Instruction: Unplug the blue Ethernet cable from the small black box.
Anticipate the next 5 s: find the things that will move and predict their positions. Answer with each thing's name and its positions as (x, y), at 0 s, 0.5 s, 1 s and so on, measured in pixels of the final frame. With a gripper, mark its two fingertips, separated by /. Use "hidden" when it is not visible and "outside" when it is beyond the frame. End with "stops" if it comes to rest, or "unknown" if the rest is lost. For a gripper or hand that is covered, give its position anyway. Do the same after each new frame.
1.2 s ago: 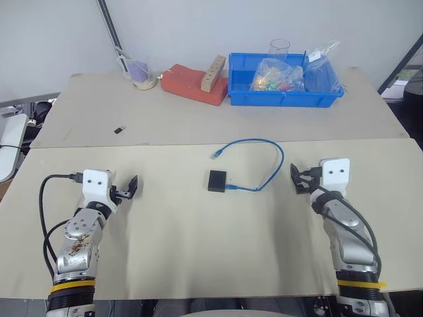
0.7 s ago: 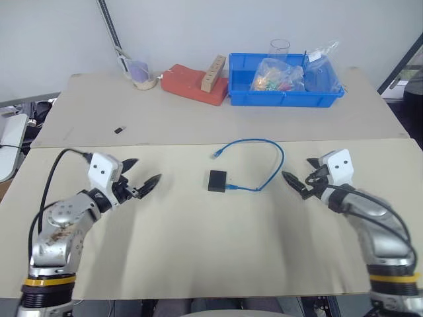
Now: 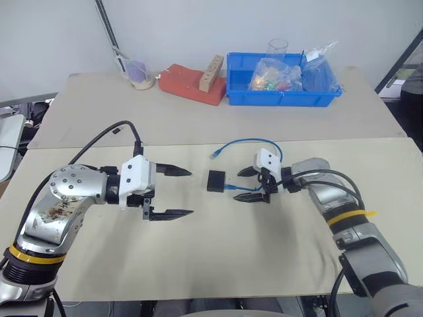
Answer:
small black box: (217, 181) (219, 174) (207, 160) (199, 155) (202, 159) (204, 162) (204, 163) (205, 165) (207, 167) (199, 167) (189, 168)
blue Ethernet cable: (252, 164) (253, 159) (249, 147) (246, 143) (246, 148) (245, 152) (245, 152) (245, 153) (245, 154) (250, 154) (256, 155)
left gripper: (192, 174)/(194, 211) (188, 167)/(195, 198) (192, 154)/(201, 173) (202, 155)/(206, 161) (206, 161)/(208, 166) (208, 163)/(210, 169) (208, 165)/(210, 171) (209, 167)/(211, 173) (210, 168)/(212, 174) (203, 169)/(205, 175) (194, 169)/(196, 175)
right gripper: (237, 174)/(233, 198) (234, 175)/(232, 183) (224, 161)/(223, 165) (217, 154)/(217, 159) (218, 158)/(216, 169) (217, 160)/(216, 177) (216, 164)/(215, 174) (218, 166)/(217, 172) (220, 163)/(219, 176) (230, 166)/(229, 177) (242, 169)/(241, 176)

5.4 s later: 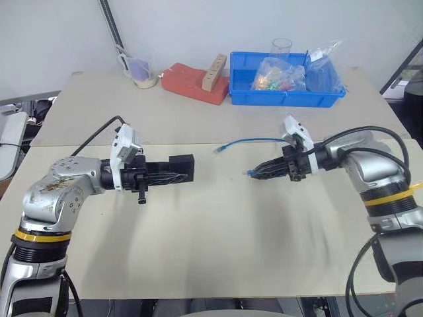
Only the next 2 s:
blue Ethernet cable: (260, 155) (262, 155) (263, 162) stops
left gripper: (186, 170)/(188, 176) (184, 174)/(186, 180) (184, 170)/(187, 174) (182, 162)/(187, 166) (171, 159)/(190, 172)
right gripper: (252, 172)/(251, 176) (248, 172)/(246, 176) (250, 171)/(245, 193) (247, 136)/(231, 161) (256, 142)/(238, 164)

